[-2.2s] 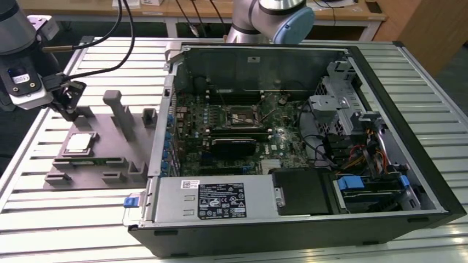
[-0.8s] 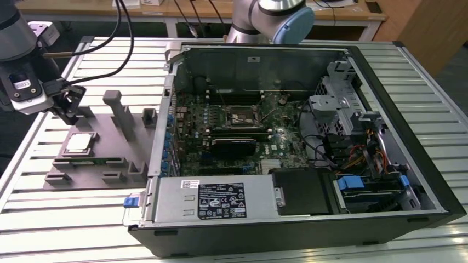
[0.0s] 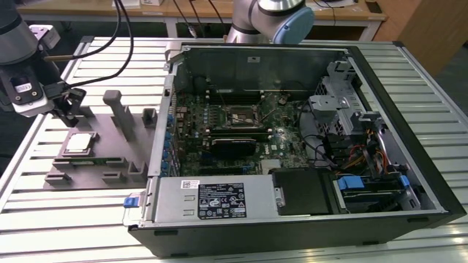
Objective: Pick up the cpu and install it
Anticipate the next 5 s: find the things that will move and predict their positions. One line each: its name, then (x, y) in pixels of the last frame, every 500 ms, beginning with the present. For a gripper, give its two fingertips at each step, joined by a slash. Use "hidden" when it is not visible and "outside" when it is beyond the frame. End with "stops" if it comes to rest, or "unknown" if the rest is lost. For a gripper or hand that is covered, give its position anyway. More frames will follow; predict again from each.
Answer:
gripper: (74, 124)/(74, 123) (75, 125)/(74, 125) (75, 126)/(75, 126) (75, 128)/(75, 128) (76, 129)/(76, 129) (76, 131)/(76, 131) (77, 132)/(76, 132) (77, 133)/(77, 133) stops

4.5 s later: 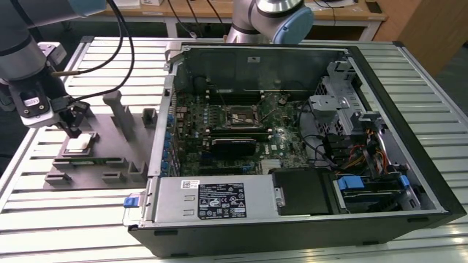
gripper: (78, 135)/(77, 135) (78, 136)/(78, 136) (78, 137)/(78, 137) (78, 138)/(78, 138) (78, 139)/(78, 139) (79, 140)/(78, 140) (79, 140)/(79, 140) (81, 140)/(76, 140) (85, 140)/(72, 139) (89, 139)/(67, 139) (89, 139)/(67, 139)

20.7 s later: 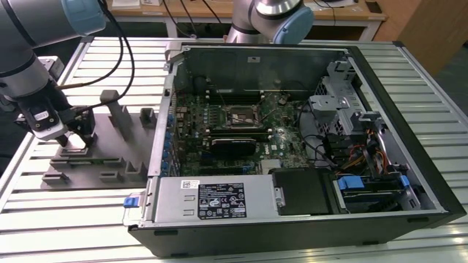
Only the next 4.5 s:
silver square CPU: (77, 142) (76, 141) (76, 139) (74, 137) (72, 134) (69, 131) (65, 126) (61, 121) (56, 116) (53, 112)
gripper: (89, 142)/(69, 143) (89, 142)/(69, 143) (88, 141)/(68, 142) (87, 138)/(66, 140) (85, 136)/(64, 137) (83, 133)/(62, 134) (80, 129)/(58, 130) (76, 124)/(54, 125) (72, 118)/(49, 120) (68, 113)/(44, 114)

